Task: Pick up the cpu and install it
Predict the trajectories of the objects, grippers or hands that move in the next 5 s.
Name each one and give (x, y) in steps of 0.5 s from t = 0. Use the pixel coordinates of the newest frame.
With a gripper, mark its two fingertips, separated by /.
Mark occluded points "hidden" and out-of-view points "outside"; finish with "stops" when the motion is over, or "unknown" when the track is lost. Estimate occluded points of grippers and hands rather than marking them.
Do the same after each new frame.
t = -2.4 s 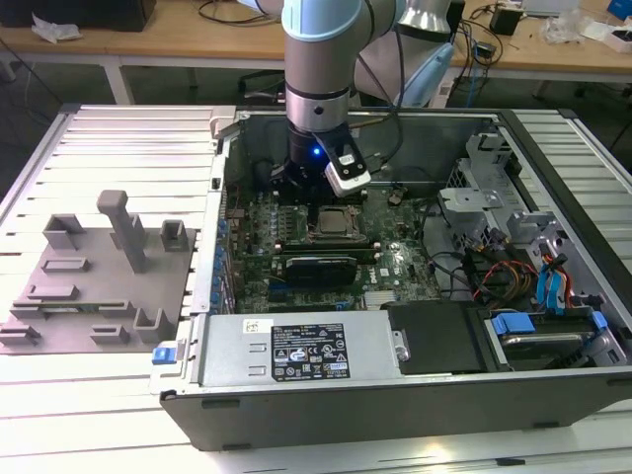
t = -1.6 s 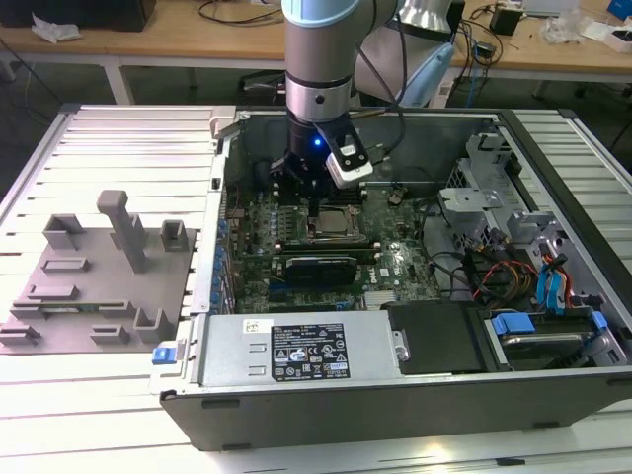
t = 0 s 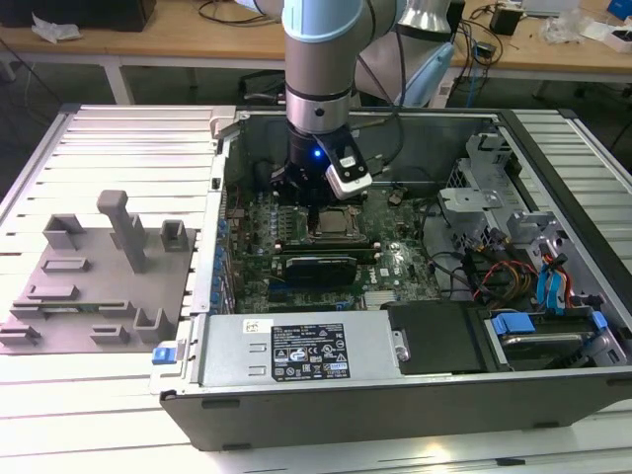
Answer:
gripper: (313, 224)/(313, 224) (314, 228)/(313, 228) (314, 229)/(313, 229) (314, 226)/(314, 226) (315, 218)/(314, 218) (330, 217)/(330, 217) (336, 212)/(335, 212) (336, 211)/(335, 211) (336, 211)/(335, 211) (336, 210)/(335, 210) (330, 210)/(330, 210)

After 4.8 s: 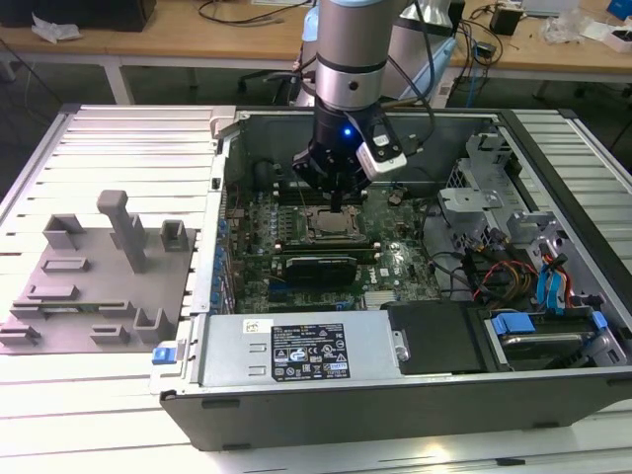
gripper: (334, 210)/(334, 210) (328, 210)/(327, 210) (325, 210)/(325, 210) (322, 209)/(322, 209) (319, 209)/(318, 209) (318, 209)/(317, 209) (317, 209)/(316, 209) (316, 209)/(315, 209) (315, 209)/(314, 209) (314, 209)/(314, 209) (310, 209)/(309, 209)

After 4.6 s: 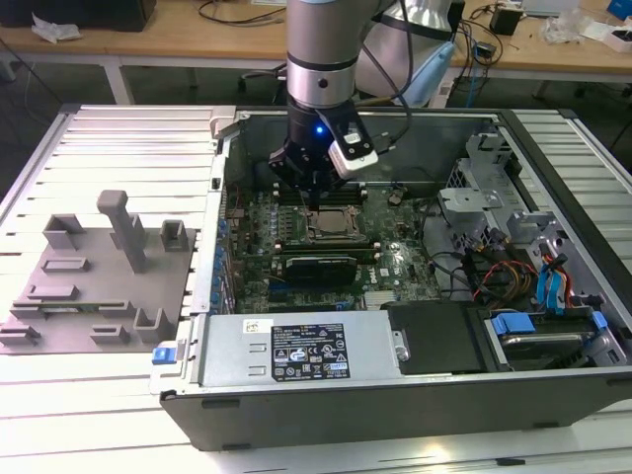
gripper: (314, 209)/(313, 209) (308, 209)/(308, 209) (300, 209)/(299, 209) (292, 208)/(292, 208) (289, 203)/(288, 203) (289, 201)/(288, 201) (289, 198)/(288, 198) (289, 195)/(288, 195) stops

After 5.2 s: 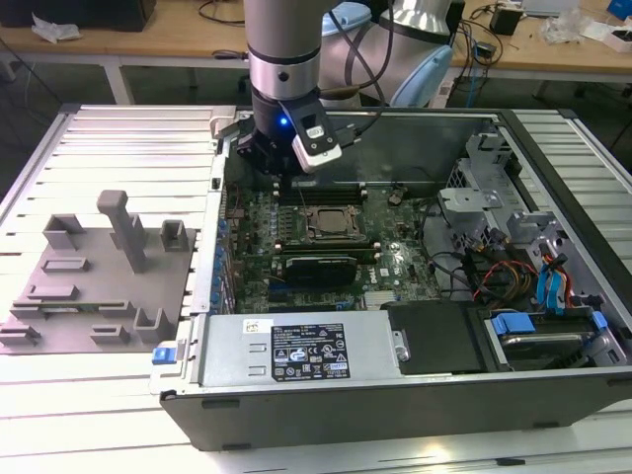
thin metal socket lever: (302, 198) (302, 198) (303, 197) (306, 196) (312, 195) (324, 197) stops
gripper: (286, 191)/(286, 191) (286, 187)/(286, 187) (286, 181)/(285, 181) (292, 180)/(291, 180) (307, 181)/(306, 181) (312, 182)/(312, 182) (312, 183)/(312, 183) (313, 186)/(312, 186) (314, 189)/(313, 189) (315, 192)/(315, 191) (316, 195)/(316, 194)

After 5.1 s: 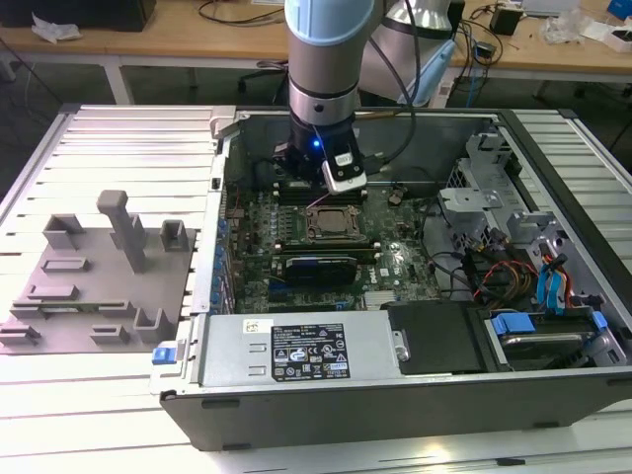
gripper: (316, 195)/(316, 195) (318, 194)/(318, 194) (323, 196)/(322, 196) (324, 196)/(324, 196) (325, 195)/(324, 195) (325, 194)/(325, 194) (327, 195)/(327, 195) (328, 196)/(328, 196) (325, 197)/(325, 196) (331, 198)/(331, 198) (334, 204)/(334, 204)

